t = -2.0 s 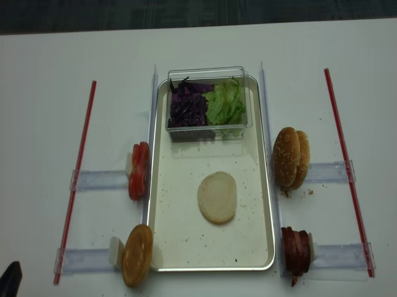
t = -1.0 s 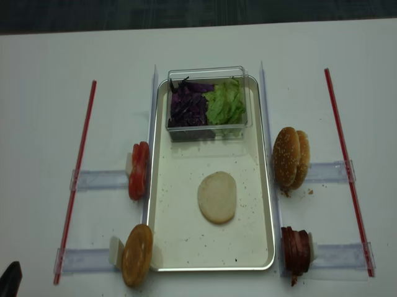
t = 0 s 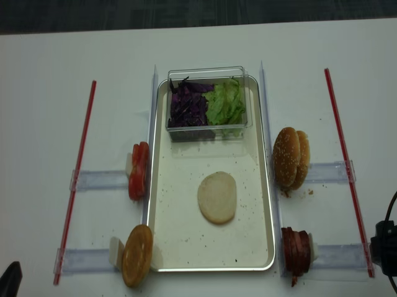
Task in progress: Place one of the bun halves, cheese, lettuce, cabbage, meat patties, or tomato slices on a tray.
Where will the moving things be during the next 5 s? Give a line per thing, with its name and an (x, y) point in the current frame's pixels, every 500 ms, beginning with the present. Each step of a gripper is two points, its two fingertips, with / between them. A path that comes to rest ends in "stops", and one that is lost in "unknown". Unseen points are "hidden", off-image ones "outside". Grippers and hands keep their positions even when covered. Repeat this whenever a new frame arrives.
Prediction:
right gripper: (375, 263)/(396, 263) (368, 259)/(396, 259) (343, 174)/(396, 174) (320, 103)/(364, 104) (323, 85)/(365, 88) (279, 94)/(320, 91) (236, 103)/(275, 93) (217, 111)/(254, 97) (210, 117)/(245, 101) (213, 120)/(242, 104) (219, 117)/(236, 107)

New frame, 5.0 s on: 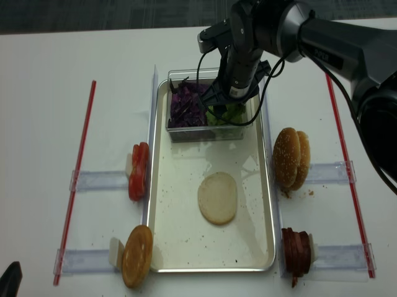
green lettuce leaf: (226, 105) (226, 104) (226, 100) (225, 95) (224, 90) (226, 80) (230, 90) (220, 97) (215, 133) (216, 193) (215, 199)
right gripper: (218, 117)/(236, 107) (225, 113)/(231, 109) (225, 99)/(231, 96) (225, 86)/(230, 83) (225, 73)/(230, 71) (228, 63)/(233, 60) (231, 74)/(236, 72) (220, 79)/(225, 77) (214, 115)/(219, 113) (213, 177)/(218, 174) (213, 185)/(218, 182)

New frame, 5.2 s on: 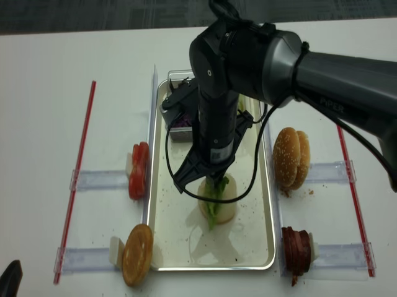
green lettuce leaf: (215, 201) (215, 202) (216, 201) (221, 206) (226, 214) stops
right gripper: (213, 187)/(218, 185) (215, 187)/(220, 185) (217, 186)/(222, 184) (214, 189)/(228, 177) (207, 195)/(238, 168) (205, 194)/(238, 165) (204, 186)/(239, 155) (206, 169)/(244, 134) (234, 139)/(275, 111) (300, 87)/(344, 79) (340, 84)/(385, 87)

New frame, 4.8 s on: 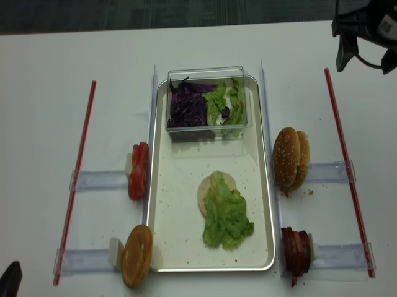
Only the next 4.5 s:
right gripper: (339, 71)/(385, 74) (340, 104)/(387, 106) (356, 176)/(396, 177) (371, 228)/(396, 230) outside outside outside outside outside outside

